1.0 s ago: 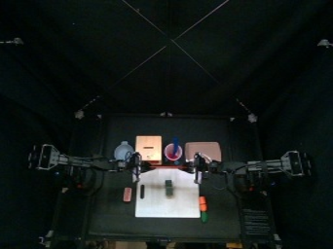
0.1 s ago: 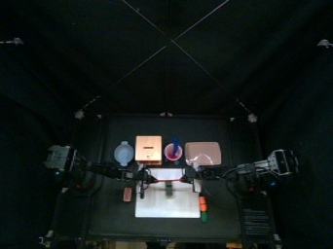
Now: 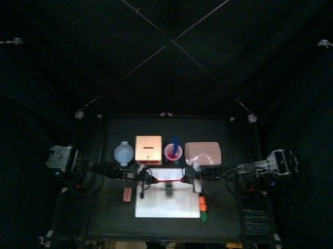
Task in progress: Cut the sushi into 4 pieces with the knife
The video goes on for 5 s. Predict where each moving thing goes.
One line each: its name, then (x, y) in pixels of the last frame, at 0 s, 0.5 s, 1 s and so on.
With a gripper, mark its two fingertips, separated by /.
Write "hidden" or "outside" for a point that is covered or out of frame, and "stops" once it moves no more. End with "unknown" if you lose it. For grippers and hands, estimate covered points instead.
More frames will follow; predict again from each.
dark green sushi piece: (169, 183) (169, 183) (168, 183) (166, 183) (165, 184) (165, 184) (165, 184) (166, 184) (166, 180) (166, 177) (165, 174)

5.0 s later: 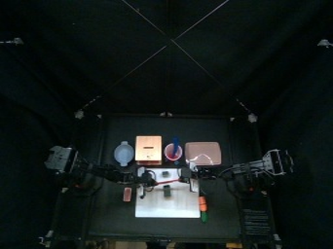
red knife: (168, 182) (168, 186) (169, 188) (169, 188) (168, 186) (168, 186) (168, 187) (168, 189) (168, 191) stops
dark green sushi piece: (167, 188) (167, 188) (166, 188) (166, 186) (166, 185) (166, 183) stops
left gripper: (158, 182)/(158, 185) (159, 187)/(159, 189) (159, 188)/(159, 190) (160, 188)/(160, 190) (159, 186)/(159, 188) (159, 186)/(159, 188) (158, 187)/(158, 189) (158, 189)/(158, 192) (159, 192)/(159, 194) stops
right gripper: (178, 179)/(178, 181) (179, 184)/(179, 186) (179, 185)/(179, 187) (178, 186)/(178, 188) (178, 184)/(178, 186) (179, 184)/(179, 186) (179, 184)/(179, 186) (179, 186)/(179, 188) (179, 189)/(179, 191) stops

